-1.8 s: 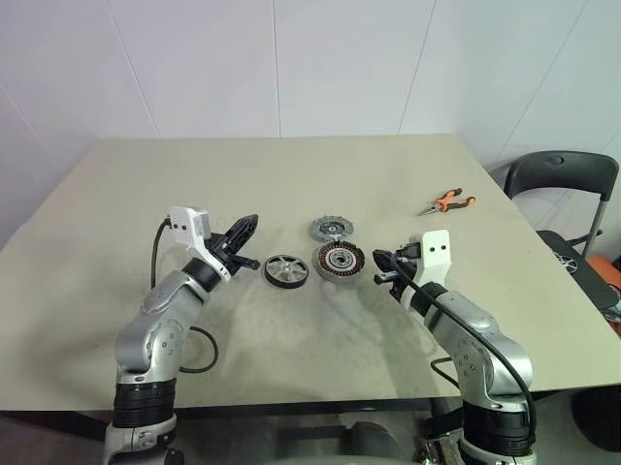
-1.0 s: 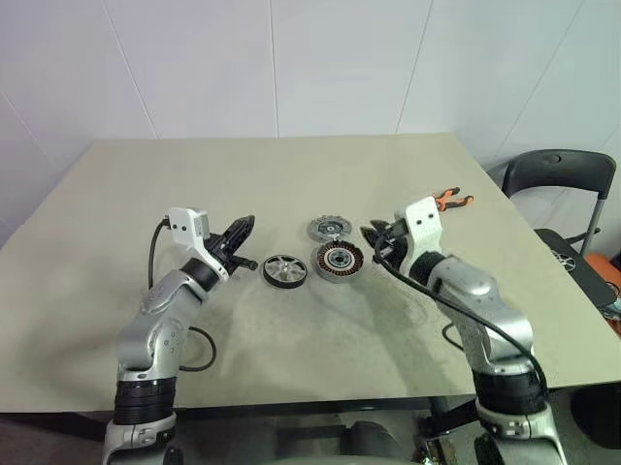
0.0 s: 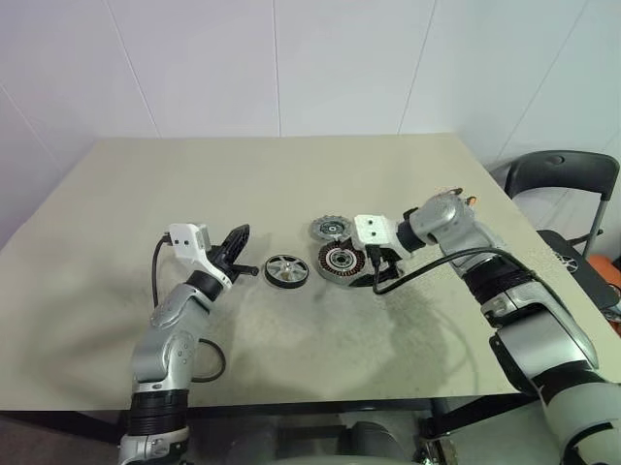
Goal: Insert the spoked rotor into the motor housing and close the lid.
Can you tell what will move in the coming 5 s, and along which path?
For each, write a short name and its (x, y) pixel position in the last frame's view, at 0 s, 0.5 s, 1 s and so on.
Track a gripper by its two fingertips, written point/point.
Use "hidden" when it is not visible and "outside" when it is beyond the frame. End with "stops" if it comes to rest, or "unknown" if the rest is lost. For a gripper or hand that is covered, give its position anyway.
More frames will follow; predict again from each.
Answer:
motor housing with copper coils: (341, 263) (333, 262) (333, 262) (333, 262) (334, 262) (326, 253) (334, 274) (344, 291) (353, 298) stops
round gray motor lid: (332, 229) (327, 229) (328, 228) (327, 228) (328, 229) (300, 224) (310, 243) (320, 258) (327, 263) stops
left gripper: (245, 225)/(249, 226) (245, 226)/(249, 227) (249, 229)/(252, 230) (252, 232)/(256, 233) (252, 232)/(256, 233) (253, 233)/(257, 235) (256, 233)/(260, 235) (259, 234)/(263, 236) (259, 239)/(263, 241) (256, 244)/(260, 246) (253, 243)/(257, 244)
right gripper: (348, 285)/(339, 245) (348, 294)/(338, 256) (330, 278)/(324, 240) (330, 282)/(324, 243) (327, 283)/(323, 247) (321, 270)/(320, 256) (338, 291)/(338, 278) (353, 309)/(353, 296) (355, 320)/(355, 299) (349, 314)/(345, 279) (376, 282)/(389, 257)

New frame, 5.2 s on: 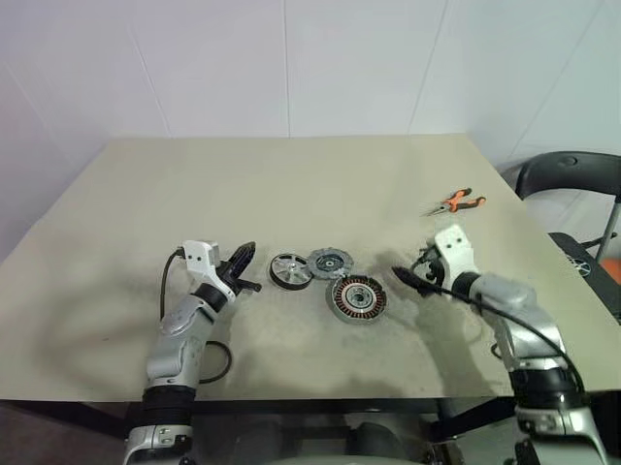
right gripper: (392, 268)/(419, 250) (393, 276)/(410, 271) (396, 277)/(409, 271) (393, 275)/(404, 268) (390, 273)/(399, 265) (398, 268)/(405, 260) (406, 263)/(411, 255) (410, 247)/(412, 243) (405, 254)/(413, 248) (400, 260)/(414, 252) (397, 266)/(415, 256)

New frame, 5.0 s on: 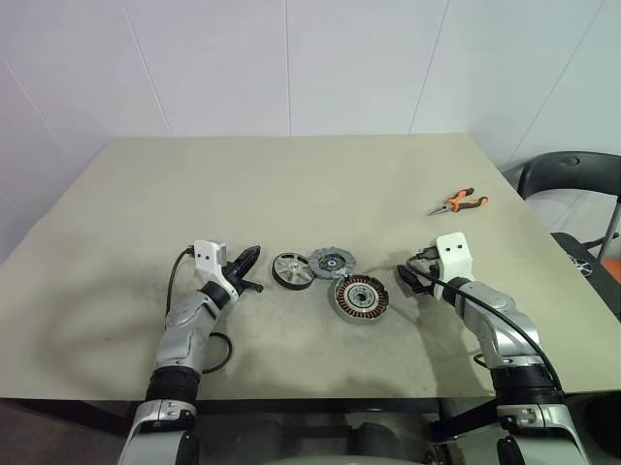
small metal ring: (411, 270) hidden hidden hidden hidden hidden (389, 255) (360, 294) stops
right gripper: (397, 266)/(415, 256) (397, 267)/(413, 262) (396, 270)/(411, 268) (399, 272)/(410, 269) (409, 272)/(412, 269) (408, 272)/(411, 269) (385, 255)/(390, 252) (356, 296)/(361, 289) stops

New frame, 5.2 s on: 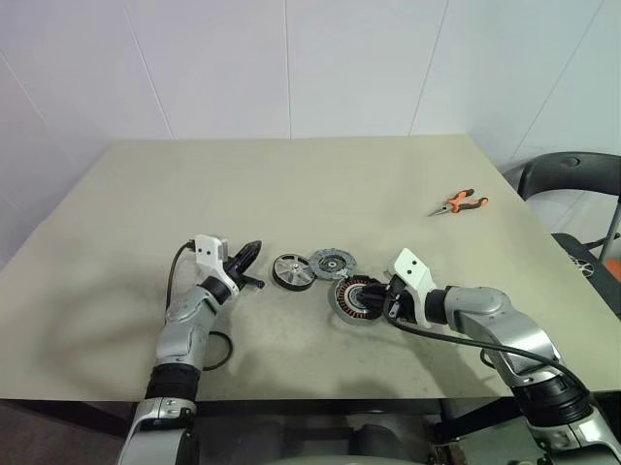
round gray motor lid: (333, 264) (337, 264) (342, 264) (345, 264) stops
right gripper: (356, 297)/(361, 291) (350, 308)/(357, 282) (347, 298)/(359, 266) (349, 287)/(365, 258) (362, 294)/(367, 281) (368, 289)/(370, 285) (365, 294)/(367, 291) (362, 300)/(364, 296) (357, 302)/(359, 298) (350, 303)/(352, 300) (349, 301)/(351, 297)

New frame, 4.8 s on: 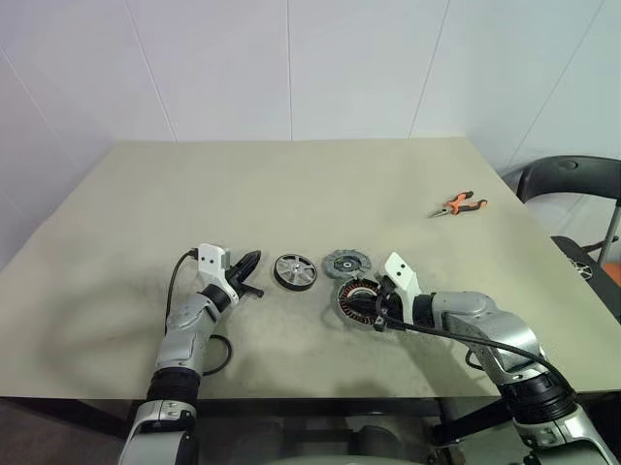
left gripper: (258, 250)/(261, 252) (257, 249)/(260, 251) (255, 247)/(258, 249) (253, 246)/(256, 248) (250, 245)/(253, 247) (250, 244)/(253, 246) (254, 256)/(258, 258) (254, 254)/(257, 255) (257, 238)/(261, 240) (259, 219)/(262, 222) (260, 240)/(265, 243)
right gripper: (345, 304)/(347, 300) (351, 300)/(353, 296) (355, 289)/(357, 285) (356, 278)/(358, 275) (352, 297)/(354, 294) (350, 302)/(352, 298) (357, 271)/(359, 268) (353, 296)/(355, 293) (376, 262)/(378, 259) (409, 256)/(415, 248) (400, 278)/(419, 253)

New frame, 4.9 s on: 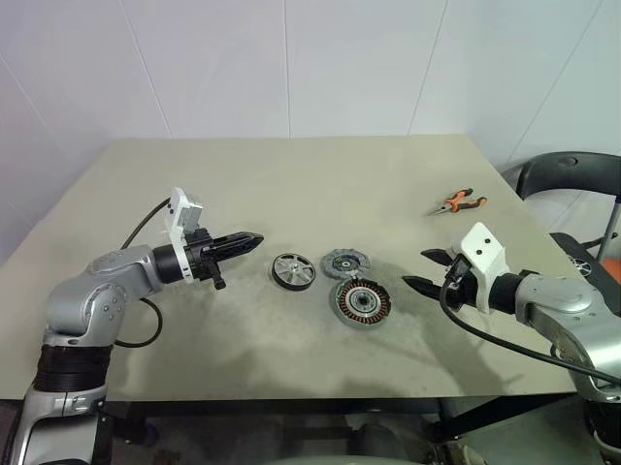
spoked rotor: (293, 272) (293, 272) (294, 272) (295, 272) (297, 272) (298, 272) (300, 272) (300, 270) (301, 267) (335, 274) (364, 289)
left gripper: (261, 234)/(264, 237) (258, 263)/(270, 268) (264, 271)/(282, 277) (279, 268)/(291, 270) (285, 268)/(294, 270) (291, 267)/(297, 270) (295, 266)/(299, 270) (293, 262)/(294, 267) (291, 258)/(289, 264) (321, 262)/(319, 268) (350, 275)/(348, 281)
right gripper: (402, 278)/(420, 253) (395, 277)/(413, 253) (391, 277)/(408, 254) (389, 279)/(407, 256) (388, 280)/(405, 257) (386, 281)/(403, 258) (384, 283)/(401, 259) (384, 282)/(400, 259) (383, 282)/(400, 259) (387, 271)/(406, 253) (393, 263)/(413, 249)

